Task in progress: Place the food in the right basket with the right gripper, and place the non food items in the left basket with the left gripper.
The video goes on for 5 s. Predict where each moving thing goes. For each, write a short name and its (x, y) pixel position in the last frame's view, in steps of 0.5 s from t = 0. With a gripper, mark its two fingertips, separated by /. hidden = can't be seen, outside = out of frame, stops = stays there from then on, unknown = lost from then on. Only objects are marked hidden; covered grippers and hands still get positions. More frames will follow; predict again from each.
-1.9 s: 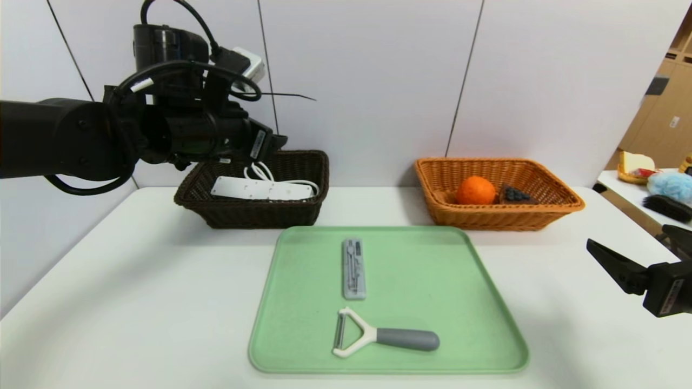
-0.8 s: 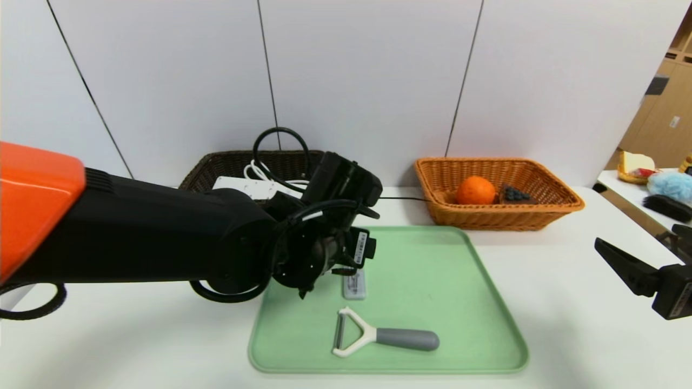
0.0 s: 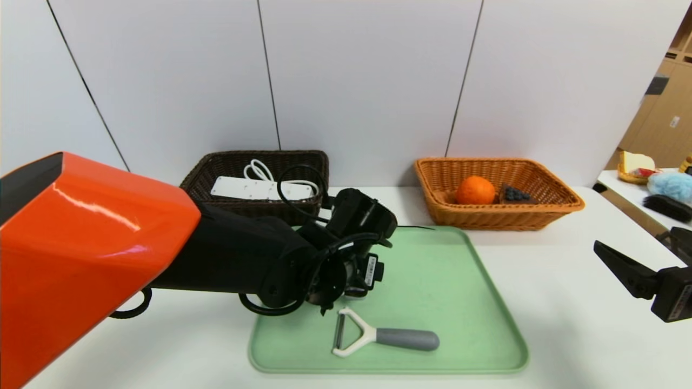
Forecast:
grey flat plastic case: (354, 268) (354, 268) hidden hidden (265, 165) (271, 163) (274, 165) (270, 175) (266, 182) (266, 182) hidden
robot's left gripper: (324, 254)/(373, 265) (337, 258)/(360, 263) (340, 255)/(355, 259) (327, 209)/(343, 214) (254, 163)/(268, 170) (264, 153)/(278, 158) (268, 161)/(279, 166) (265, 162)/(281, 169) (257, 139)/(288, 152) (320, 131)/(348, 173) (367, 191)/(374, 265)
robot's right gripper: (610, 251)/(686, 239) (610, 254)/(685, 241) (610, 253)/(685, 240) (609, 257)/(684, 244) (608, 262)/(682, 249) (607, 265)/(682, 252) (606, 270)/(680, 257) (605, 270)/(679, 257) (605, 271)/(679, 258) stops

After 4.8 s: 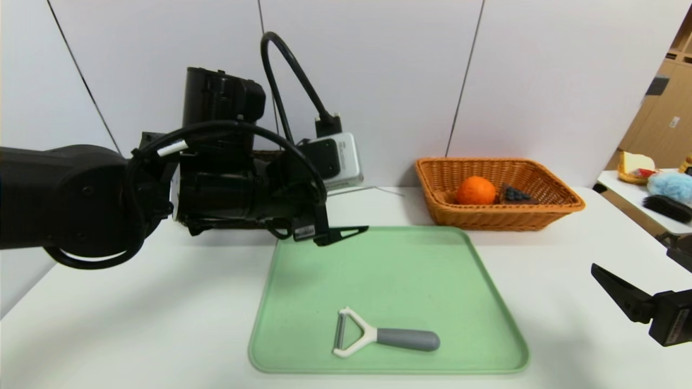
grey-handled white peeler: (385, 336) (385, 336) (385, 336) (385, 336) (385, 336) (385, 336) (386, 332) (386, 321) (389, 325) stops
robot's left gripper: (354, 164)/(365, 229) (378, 252)/(375, 344) (404, 274)/(400, 365) (407, 286)/(404, 366) (396, 291)/(392, 366) (393, 297)/(390, 369) (392, 326)/(391, 340) (389, 333)/(389, 334) (390, 295)/(392, 320) (390, 299)/(386, 359) (393, 290)/(378, 358)

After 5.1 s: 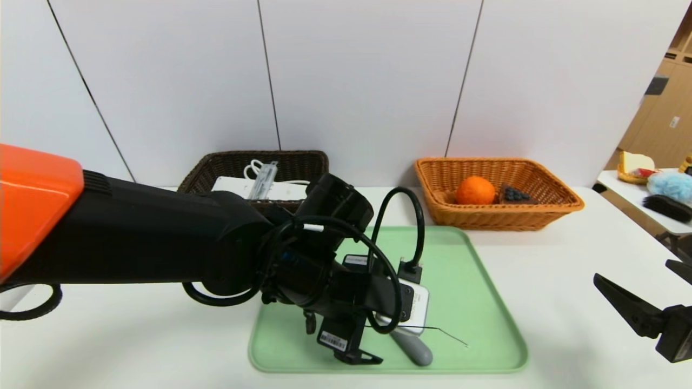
robot's left gripper: (393, 290)/(379, 358) (395, 297)/(378, 365) (404, 300)/(385, 366) (405, 302)/(387, 365) (404, 309)/(385, 372) (392, 310)/(370, 369) (392, 312)/(369, 369) (390, 318)/(371, 363) (385, 321)/(370, 355) (382, 317)/(370, 345) (383, 319)/(372, 346)
robot's right gripper: (611, 285)/(681, 272) (610, 287)/(680, 273) (612, 293)/(681, 281) (610, 295)/(677, 281) (610, 295)/(677, 281) (609, 301)/(676, 288) stops

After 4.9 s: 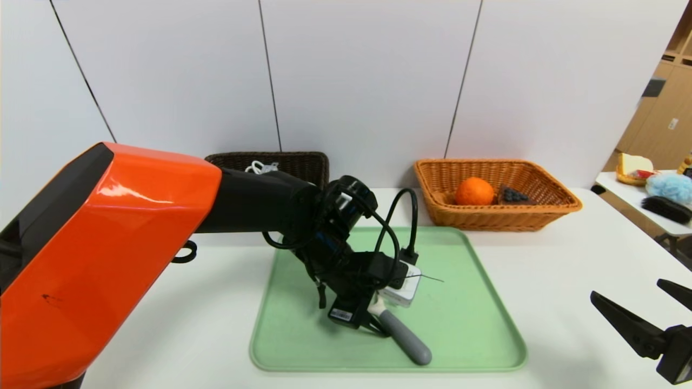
grey-handled white peeler: (390, 322) (390, 322) (389, 325) (389, 326) (388, 326) (389, 332) (389, 337) (405, 296) (426, 237) (379, 173) (287, 134)
robot's left gripper: (383, 319)/(373, 345) (383, 320)/(372, 346) (380, 322)/(369, 349) (375, 330)/(363, 357) (380, 321)/(368, 348) (375, 325)/(363, 351) (373, 332)/(369, 340) (388, 304)/(385, 313) (418, 228)/(418, 237) (372, 172)/(375, 179) (279, 127)/(285, 130)
robot's right gripper: (608, 304)/(673, 292) (606, 305)/(670, 292) (606, 305)/(670, 293) (606, 308)/(670, 295) (604, 308)/(668, 295) (603, 309)/(666, 295) (603, 309)/(666, 295) (601, 310)/(662, 295) (600, 318)/(661, 302) stops

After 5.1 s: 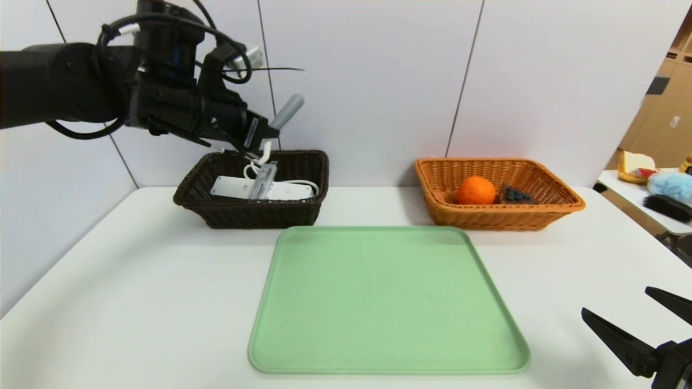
grey-handled white peeler: (275, 130) (264, 142) (253, 154) (245, 164) (224, 184) stops
robot's left gripper: (270, 130)/(276, 133) (249, 147)/(256, 149) (243, 154)/(249, 155) (243, 162)/(249, 164) (234, 154)/(259, 162) (202, 129)/(244, 135) (79, 165)/(151, 168) outside/(50, 270) outside/(7, 334) outside outside
robot's right gripper: (599, 321)/(661, 300) (599, 323)/(662, 301) (601, 325)/(664, 304) (601, 325)/(664, 304) (602, 324)/(664, 303) (616, 291)/(684, 274) (681, 290)/outside outside stops

